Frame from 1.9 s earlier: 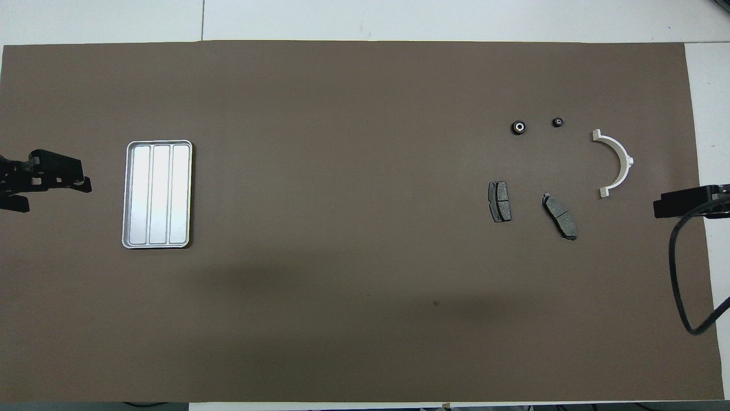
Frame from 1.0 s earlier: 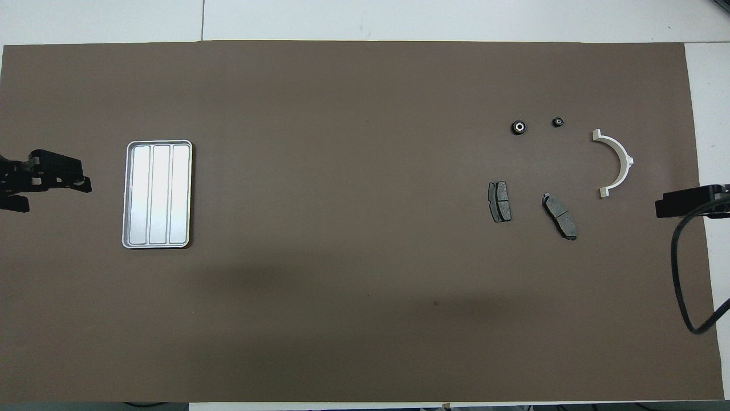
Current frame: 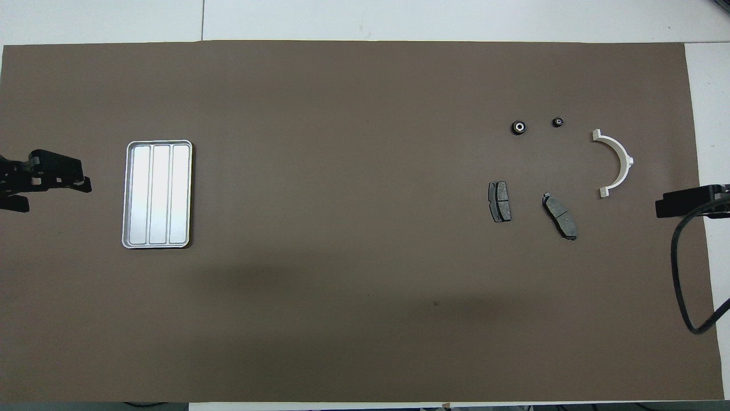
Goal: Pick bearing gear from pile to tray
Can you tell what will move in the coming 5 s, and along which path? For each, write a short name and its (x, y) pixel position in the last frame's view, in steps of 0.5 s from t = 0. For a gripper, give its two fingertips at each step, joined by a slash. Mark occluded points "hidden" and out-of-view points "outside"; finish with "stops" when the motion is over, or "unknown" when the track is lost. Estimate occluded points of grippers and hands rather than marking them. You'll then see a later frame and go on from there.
robot's right gripper: outside/(663, 208) outside/(666, 208) outside/(666, 208) outside/(666, 208) outside/(666, 208) outside/(666, 208) outside/(666, 208) (720, 192)/(653, 193) (682, 177)/(623, 179) (639, 152)/(588, 155) (611, 137)/(565, 140)

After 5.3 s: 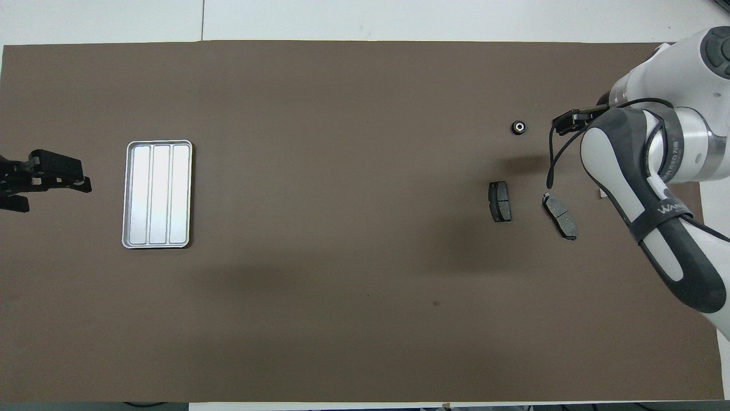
robot's right gripper: (607, 126)/(562, 130) (590, 125)/(549, 129) (584, 121)/(544, 125) (581, 118)/(542, 122) (578, 118)/(539, 121) (578, 114)/(542, 117) (577, 114)/(543, 117) (571, 113)/(547, 115) (571, 115)/(546, 117) (572, 119)/(552, 121) (567, 120)/(557, 121)

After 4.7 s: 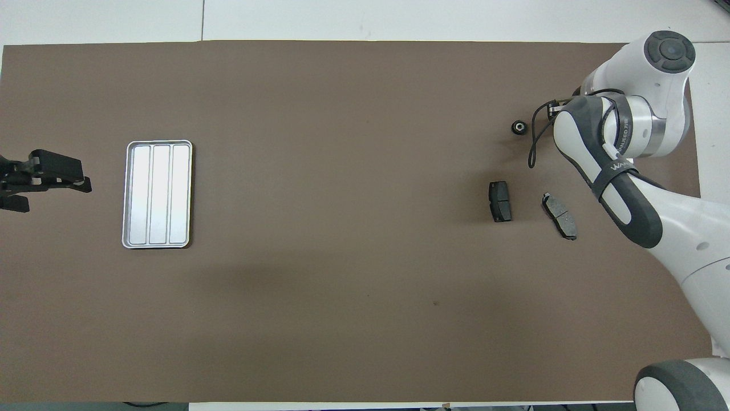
robot's right gripper: (569, 120)/(555, 121) (570, 121)/(560, 121) (580, 124)/(569, 125) (582, 132)/(572, 132) (582, 132)/(572, 132) (583, 131)/(572, 132) (589, 128)/(578, 129) (587, 127)/(576, 127) (593, 121)/(581, 122) (597, 114)/(586, 115) (601, 108)/(589, 109)

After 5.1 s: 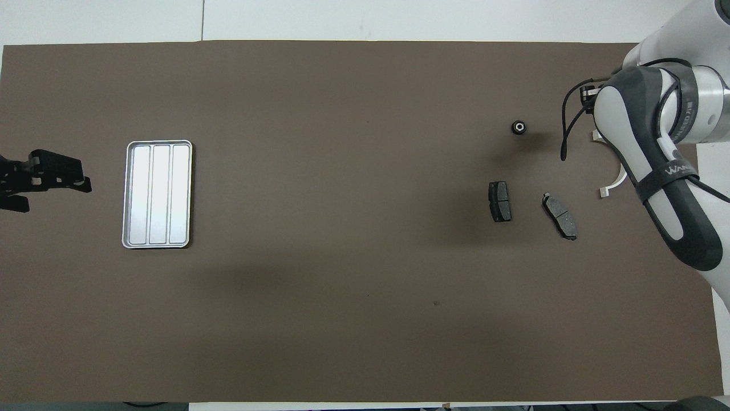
robot's left gripper: (82, 185)/(23, 204) (82, 185)/(23, 204) (82, 185)/(23, 204) (82, 185)/(23, 204) (82, 185)/(23, 204) (82, 185)/(23, 204) (81, 185)/(22, 204) (85, 187)/(26, 206) (91, 194)/(34, 213) (107, 201)/(52, 221) (146, 198)/(94, 221)
robot's right gripper: (601, 108)/(589, 108) (605, 100)/(593, 101) (610, 98)/(597, 99) (602, 104)/(589, 104) (529, 128)/(515, 124) (431, 168)/(418, 162) (362, 208)/(350, 202) (341, 225)/(330, 220) (323, 237)/(313, 232) stops

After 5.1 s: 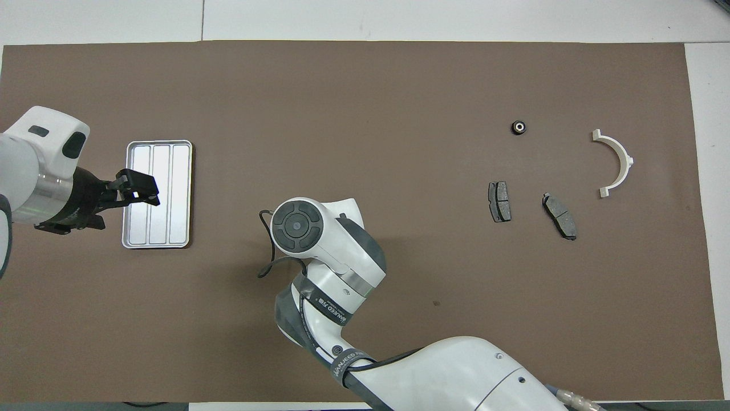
robot's left gripper: (151, 198)/(100, 221) (170, 191)/(123, 216) (215, 181)/(172, 208) (324, 199)/(289, 222) (330, 212)/(299, 230) (323, 220)/(300, 231) (323, 221)/(304, 231) (325, 223)/(306, 233) (324, 226)/(316, 230) (280, 217)/(270, 221) (159, 213)/(149, 215)
robot's right gripper: (327, 235)/(318, 230) (371, 199)/(334, 177) (458, 159)/(410, 142) (566, 141)/(515, 135) (599, 140)/(553, 142) (582, 145)/(538, 146) (564, 151)/(524, 146) (548, 150)/(509, 143) (548, 133)/(510, 126) (551, 141)/(512, 133) (547, 136)/(508, 128)

